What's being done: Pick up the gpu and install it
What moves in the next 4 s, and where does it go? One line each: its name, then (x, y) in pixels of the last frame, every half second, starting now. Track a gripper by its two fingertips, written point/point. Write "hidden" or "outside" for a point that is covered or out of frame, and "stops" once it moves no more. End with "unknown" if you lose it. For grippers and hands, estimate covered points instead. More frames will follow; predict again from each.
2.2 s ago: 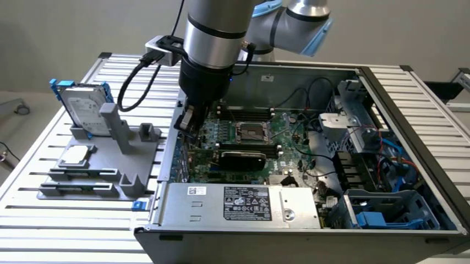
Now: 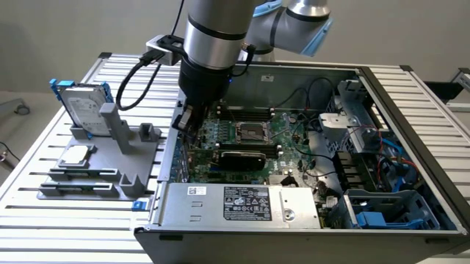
gripper: (190, 140)/(190, 140) (190, 141)/(190, 141) (190, 142)/(190, 142) (191, 140)/(190, 141) (193, 136)/(193, 136) (200, 135)/(200, 135) (207, 135)/(207, 135) (216, 136)/(216, 137) (220, 136)/(220, 136)

